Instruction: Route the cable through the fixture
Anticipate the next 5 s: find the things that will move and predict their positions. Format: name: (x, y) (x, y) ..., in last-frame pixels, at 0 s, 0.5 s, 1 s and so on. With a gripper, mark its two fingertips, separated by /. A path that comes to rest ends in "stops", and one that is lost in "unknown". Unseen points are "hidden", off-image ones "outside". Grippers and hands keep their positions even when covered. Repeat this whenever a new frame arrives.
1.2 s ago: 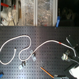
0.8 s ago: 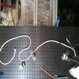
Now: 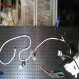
white cable with red band: (30, 49) (30, 48) (30, 48) (30, 48) (29, 48) (29, 47) stops
robot's right gripper: (69, 55)/(70, 54) (68, 52)/(68, 52) (67, 53)/(68, 53) (66, 51)/(67, 51) (64, 53)/(64, 52) (64, 52)/(64, 52) (64, 52)/(64, 51) (63, 52)/(63, 51) (67, 50)/(67, 50) (65, 51)/(65, 51) (64, 52)/(65, 51)

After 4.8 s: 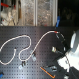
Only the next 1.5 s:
robot's right gripper: (64, 52)/(65, 52) (64, 51)/(65, 50) (62, 50)/(63, 49) (62, 49)/(62, 49)

